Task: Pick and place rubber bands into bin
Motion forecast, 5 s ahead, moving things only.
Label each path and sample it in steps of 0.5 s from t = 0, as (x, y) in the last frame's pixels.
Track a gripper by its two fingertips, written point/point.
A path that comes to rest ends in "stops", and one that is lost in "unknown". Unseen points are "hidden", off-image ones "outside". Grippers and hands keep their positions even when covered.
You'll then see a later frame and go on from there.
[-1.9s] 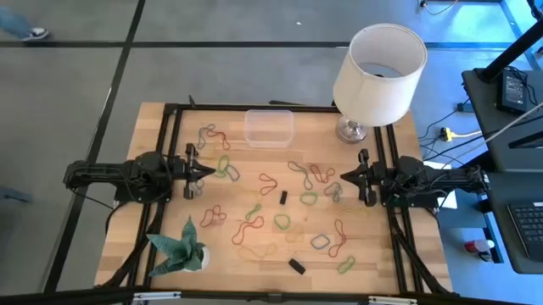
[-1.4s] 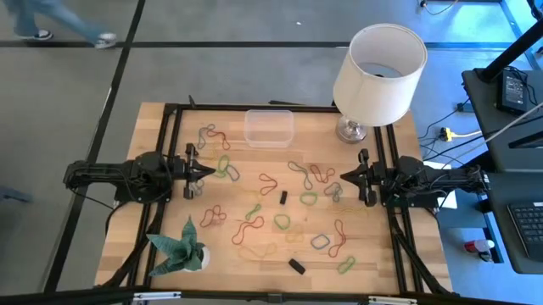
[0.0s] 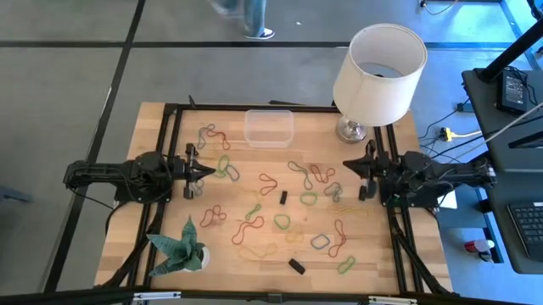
robot's right gripper: (343, 163)/(343, 163) (363, 164)/(364, 164) (364, 189)/(368, 185) (361, 197)/(364, 188) (365, 202)/(367, 195) (355, 194)/(355, 194) (310, 166)/(310, 166) (258, 131)/(258, 131) (267, 133)/(269, 131) (265, 137)/(270, 133) (270, 146)/(270, 146)

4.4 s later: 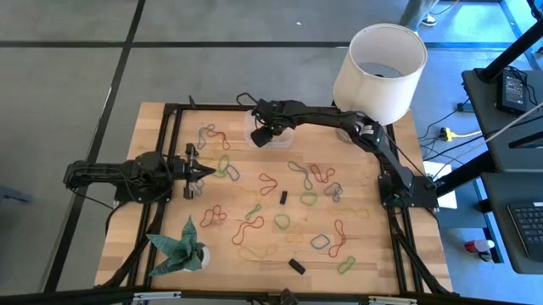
robot's left gripper: (216, 171)/(216, 171) (216, 171)/(216, 171) (216, 171)/(216, 171) (223, 163)/(223, 163) (249, 140)/(249, 140) (243, 137)/(245, 138) (222, 129)/(231, 130) (221, 138)/(228, 138) (222, 140)/(222, 140) (230, 122)/(230, 122) (266, 102)/(266, 102)
robot's right gripper: (266, 136)/(271, 132) (267, 142)/(269, 140) (289, 174)/(289, 174) (315, 179)/(316, 179) (330, 179)/(330, 179) (329, 179)/(330, 178) (327, 173)/(327, 173) stops

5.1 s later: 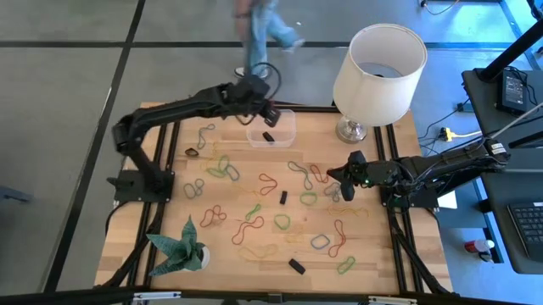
robot's left gripper: (274, 105)/(274, 105) (277, 127)/(277, 127) (273, 129)/(275, 130) (270, 122)/(276, 125) (259, 121)/(264, 124) (274, 144)/(274, 144) (247, 148)/(248, 149) (221, 152)/(221, 152) (207, 155)/(207, 155) (206, 156)/(206, 156) (205, 151)/(206, 151)
robot's right gripper: (327, 173)/(327, 173) (327, 173)/(327, 173) (327, 173)/(327, 173) (327, 173)/(327, 173) (327, 173)/(327, 173) (326, 172)/(326, 172) (309, 172)/(309, 172) (305, 186)/(308, 184) (306, 188)/(312, 185) (306, 185)/(307, 185) (301, 167)/(301, 167)

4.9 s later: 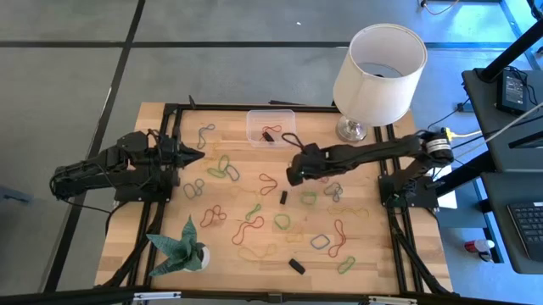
dark green rubber band: hidden (294, 164) (291, 178) (291, 178) hidden hidden (281, 168) hidden (276, 138) stops
robot's left gripper: (206, 154)/(206, 154) (203, 139)/(203, 139) (199, 132)/(199, 132) (200, 133)/(200, 133) (201, 137)/(201, 138) (202, 138)/(202, 138) (205, 150)/(205, 150) (205, 151)/(205, 151) (206, 151)/(206, 151) (205, 149)/(205, 149) (211, 150)/(211, 150)
robot's right gripper: (304, 171)/(304, 171) (291, 136)/(291, 136) (284, 122)/(284, 122) (292, 157)/(294, 155) (284, 183)/(288, 178) (288, 187)/(289, 185) (284, 171)/(284, 171) (271, 120)/(271, 120) (276, 124)/(276, 124) (281, 131)/(285, 129) (278, 127)/(281, 123)

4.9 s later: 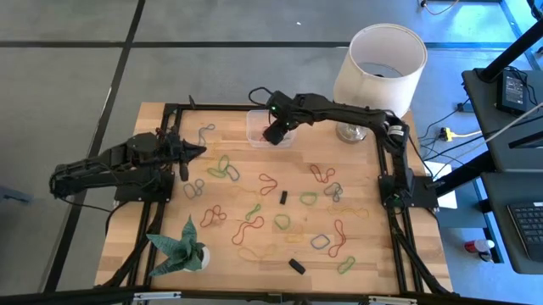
robot's left gripper: (208, 149)/(208, 149) (223, 153)/(223, 153) (237, 151)/(237, 152) (225, 152)/(229, 155) (221, 160)/(224, 163) (224, 166)/(224, 166) (261, 126)/(261, 126) (264, 127)/(265, 127) (255, 126)/(258, 129) (251, 121)/(256, 126) (262, 120)/(264, 124)
robot's right gripper: (277, 129)/(281, 125) (302, 148)/(303, 147) (325, 182)/(325, 181) (327, 181)/(328, 181) (328, 182)/(328, 181) (328, 182)/(328, 181) (327, 181)/(327, 180) (327, 181)/(327, 180) (327, 181)/(327, 180) (325, 180)/(326, 179) (321, 175)/(322, 174)

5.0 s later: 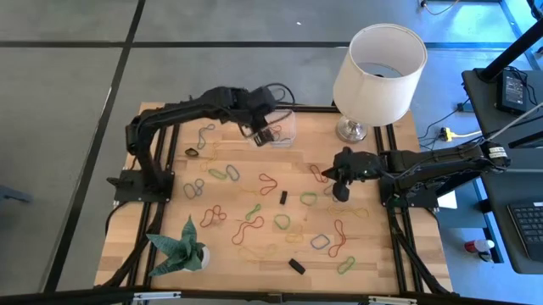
red rubber band: (322, 174) hidden hidden hidden hidden hidden hidden hidden hidden (277, 134) (277, 134)
robot's left gripper: (262, 120)/(264, 124) (257, 156)/(257, 156) (232, 164)/(232, 164) (223, 173)/(223, 173) (224, 173)/(224, 173) (224, 172)/(224, 173) (224, 172)/(224, 172) (223, 173)/(223, 173) (222, 173)/(222, 173) (222, 172)/(222, 172) (220, 159)/(222, 164)
robot's right gripper: (321, 175)/(322, 174) (310, 173)/(310, 173) (317, 179)/(318, 178) (323, 187)/(331, 183) (318, 181)/(329, 177) (318, 176)/(319, 176) (289, 138)/(289, 138) (284, 127)/(284, 127) (283, 132)/(287, 129) (279, 131)/(279, 130) (302, 164)/(302, 164)

